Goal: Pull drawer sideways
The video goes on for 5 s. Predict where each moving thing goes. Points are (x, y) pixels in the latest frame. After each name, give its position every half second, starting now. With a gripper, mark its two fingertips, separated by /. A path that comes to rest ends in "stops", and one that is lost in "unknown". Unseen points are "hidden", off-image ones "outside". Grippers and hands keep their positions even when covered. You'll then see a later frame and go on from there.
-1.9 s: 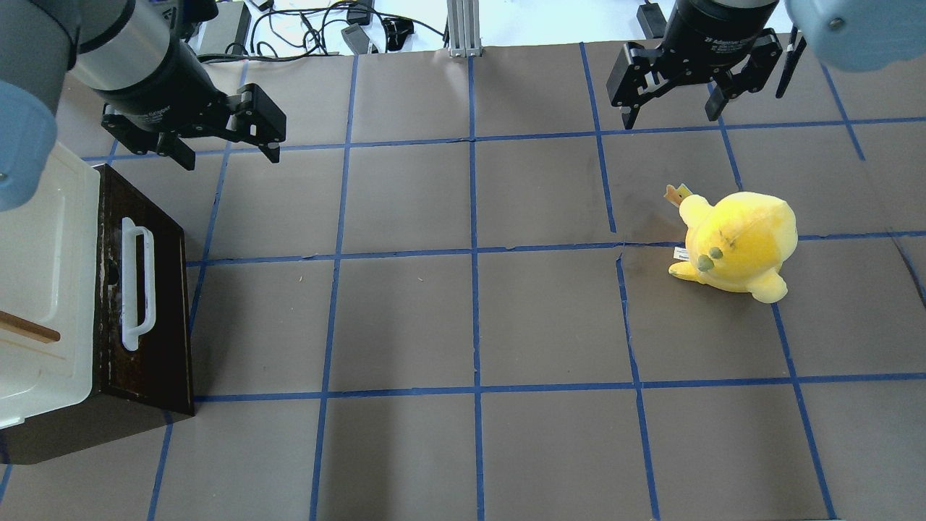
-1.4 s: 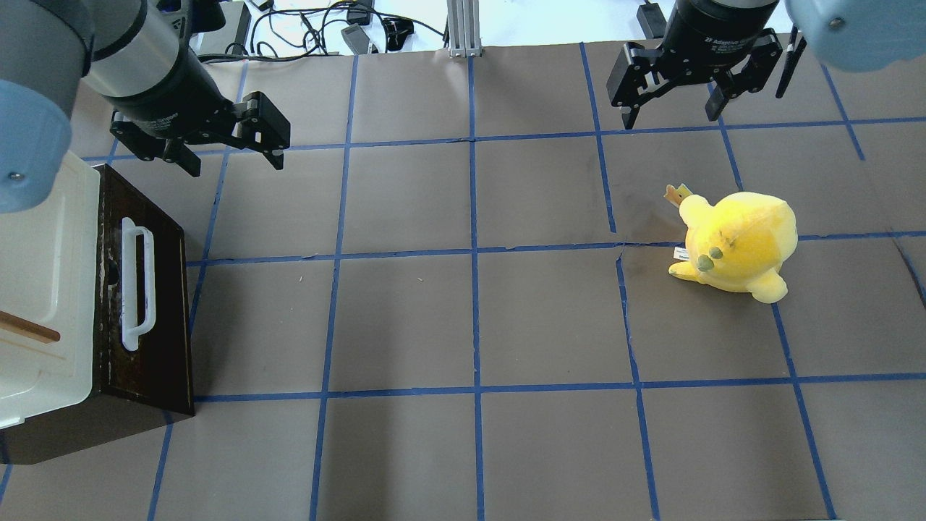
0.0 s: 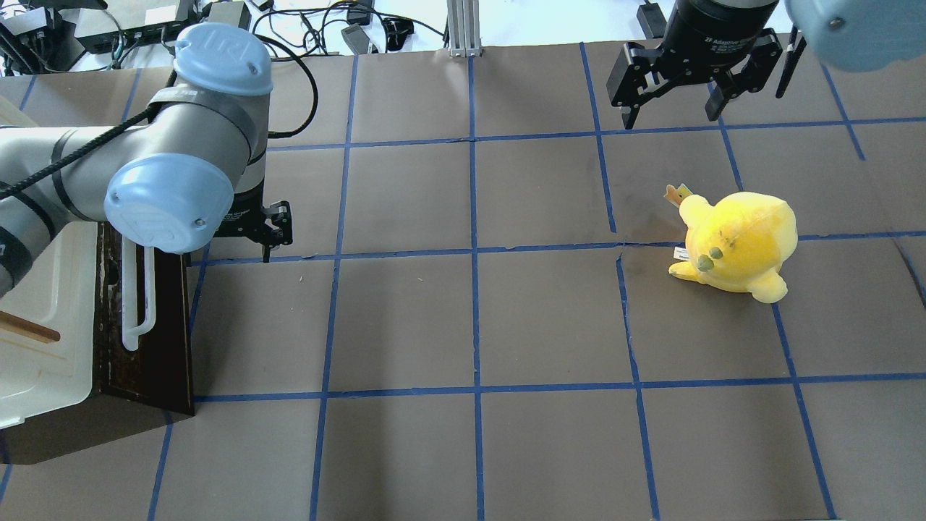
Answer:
robot's left gripper: (193, 260)/(263, 257) (147, 275)/(215, 286) (127, 265)/(189, 285) (135, 256)/(194, 278) (126, 250)/(180, 273) (125, 252)/(176, 275) (121, 256)/(166, 275) (124, 259)/(162, 275) (126, 261)/(160, 275) stops

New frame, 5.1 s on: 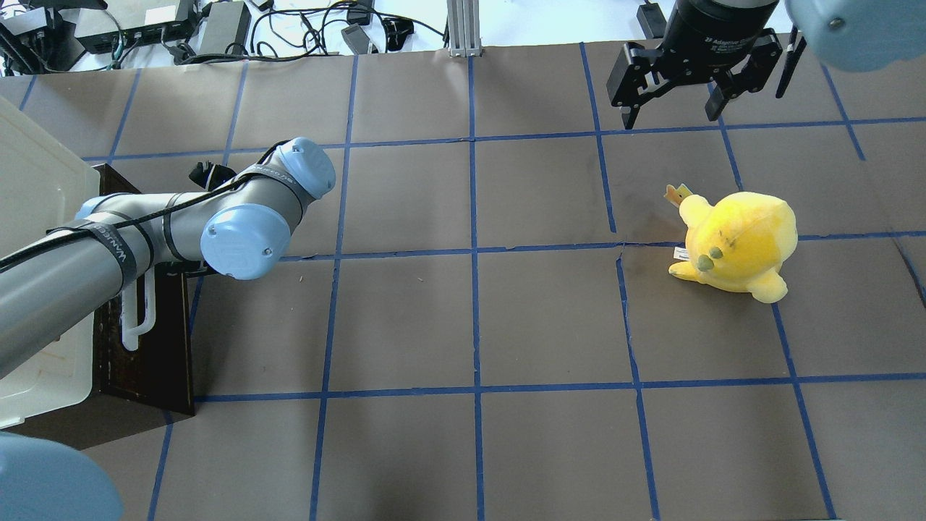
dark wooden drawer with white handle: (93, 300) (93, 300) (94, 298) (97, 297) (104, 295) (123, 291) (140, 288) (151, 285) (157, 284) stops
robot's left gripper: (133, 265)/(152, 273) (136, 267)/(149, 272) (140, 264)/(152, 270) (143, 263)/(155, 268) (151, 261)/(163, 267) (172, 254)/(185, 260) (192, 251)/(204, 257) (205, 250)/(217, 255) (212, 245)/(224, 251) (212, 246)/(225, 253) (197, 231)/(247, 255)

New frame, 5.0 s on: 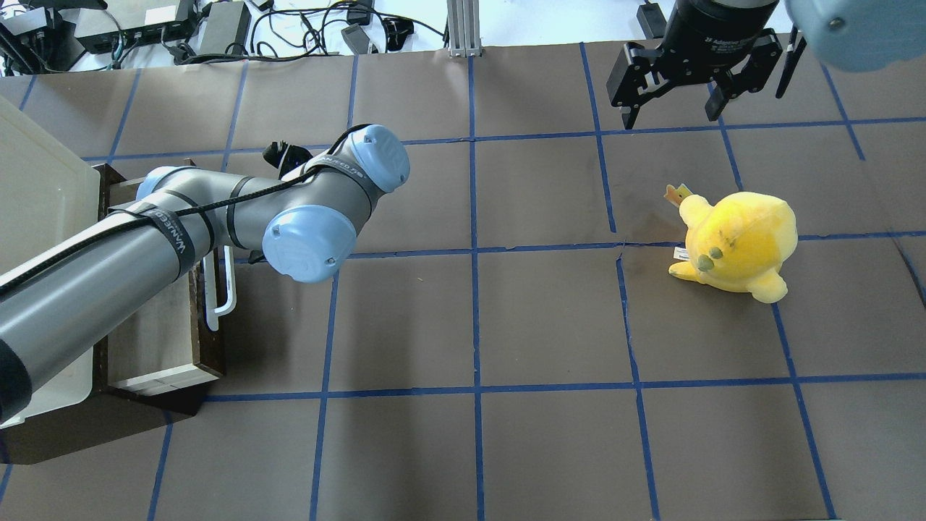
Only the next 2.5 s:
robot's left gripper: (197, 231)/(247, 255) (227, 212)/(291, 228) (250, 196)/(322, 203) (251, 180)/(325, 173) (223, 184)/(298, 172) (195, 182)/(274, 172)

